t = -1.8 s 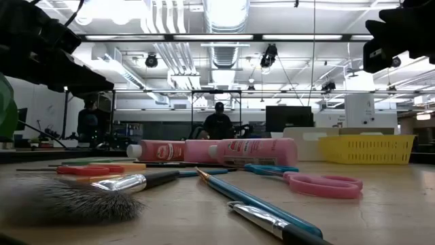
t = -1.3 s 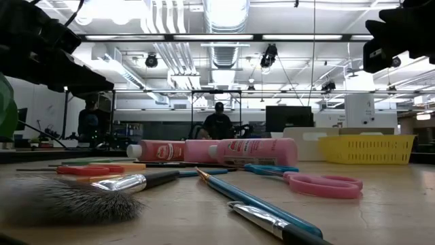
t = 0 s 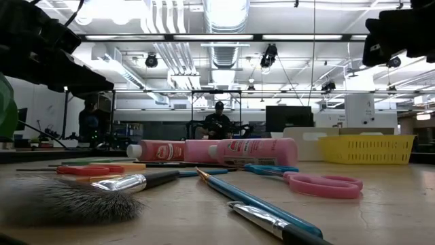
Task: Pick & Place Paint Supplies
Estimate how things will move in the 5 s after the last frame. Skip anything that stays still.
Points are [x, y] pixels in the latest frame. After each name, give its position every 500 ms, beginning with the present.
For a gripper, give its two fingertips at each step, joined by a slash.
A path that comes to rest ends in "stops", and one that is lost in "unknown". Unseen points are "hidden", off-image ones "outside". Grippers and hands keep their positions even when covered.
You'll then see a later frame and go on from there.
pink paint bottle: [254, 152] [254, 152] [254, 152] [254, 152] [254, 152] [254, 152] [254, 152] [253, 142] [251, 129] [277, 84] [312, 84]
robot's right gripper: [378, 17]/[367, 23] outside outside/[338, 8] [289, 14]/[289, 19] [246, 65]/[249, 70] [236, 118]/[245, 122] [232, 154]/[243, 154] [233, 153]/[241, 154] [231, 125]/[238, 129] [261, 79]/[268, 84] [298, 80]/[307, 82]

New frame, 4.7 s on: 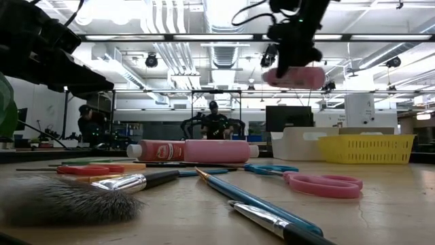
pink paint bottle: [294, 78] [324, 88] [337, 119] [341, 129] hidden hidden hidden hidden hidden hidden hidden
robot's right gripper: [280, 77]/[287, 79] [310, 91]/[320, 92] [324, 122]/[335, 122] [329, 132]/[341, 131] [324, 131]/[339, 131] [283, 90]/[293, 94] [243, 69]/[244, 74] [225, 99]/[222, 104] [222, 129]/[217, 133] [224, 145]/[218, 147] [223, 145]/[219, 147]

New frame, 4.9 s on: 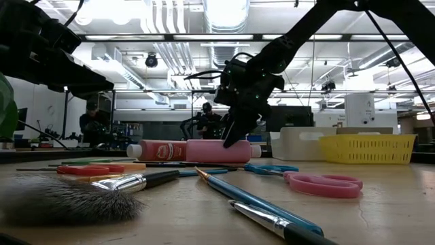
pink paint bottle: [222, 151] [222, 150] [226, 121] [271, 108] [315, 94] [338, 110] [347, 124] [347, 129] [345, 130] hidden hidden
robot's right gripper: [224, 145]/[219, 147] [223, 145]/[220, 146] [227, 112]/[227, 114] [263, 81]/[269, 84] [309, 93]/[319, 93] [338, 115]/[349, 113] [340, 128]/[350, 125] [334, 132]/[347, 129] [332, 132]/[348, 129] [333, 123]/[350, 120] [291, 96]/[303, 101]

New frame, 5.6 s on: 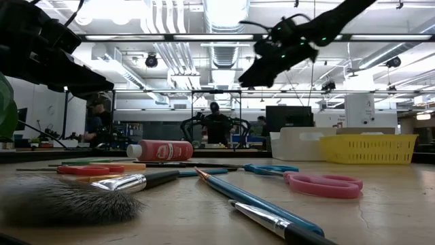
coral red paint bottle: [162, 150] [162, 150] [162, 150] [162, 150] [162, 150] [162, 150] [167, 150] [165, 150] [164, 150] [176, 150] [188, 150]
robot's right gripper: [238, 81]/[240, 86] [219, 83]/[215, 83] [191, 97]/[186, 98] [177, 122]/[172, 123] [177, 136]/[172, 133] [182, 141]/[178, 139] [192, 126]/[188, 126] [181, 135]/[177, 133] [181, 142]/[178, 140] [198, 141]/[196, 142] [205, 120]/[201, 122]

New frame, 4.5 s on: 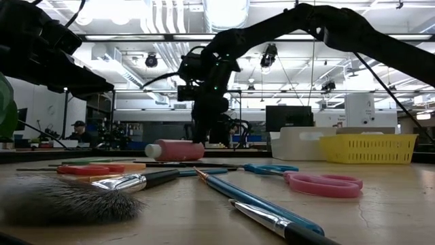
coral red paint bottle: [176, 150] [188, 150] [188, 150] [188, 150] [207, 150] [237, 151] [245, 152] stops
robot's right gripper: [198, 141]/[196, 142] [205, 120]/[201, 122] [197, 137]/[189, 135] [196, 141]/[188, 139] [214, 142]/[208, 144] [243, 142]/[238, 148] [252, 143]/[247, 151] [249, 135]/[244, 142] [229, 83]/[226, 93] [239, 84]/[235, 90] [252, 114]/[243, 116]

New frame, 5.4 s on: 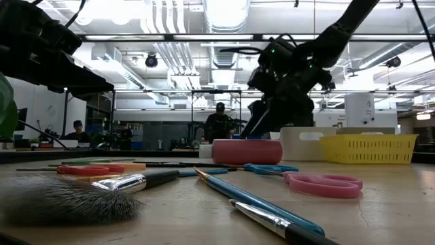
coral red paint bottle: [243, 152] [243, 152] [244, 151] [243, 136] [278, 120] [323, 105] hidden hidden hidden hidden hidden
robot's right gripper: [250, 135]/[241, 136] [248, 145]/[240, 145] [246, 146]/[242, 146] [245, 132]/[242, 132] [261, 90]/[264, 92] [323, 91]/[332, 91] [337, 113]/[346, 111] [337, 129]/[347, 126] [335, 127]/[349, 123] [316, 94]/[330, 96] [284, 46]/[288, 56]

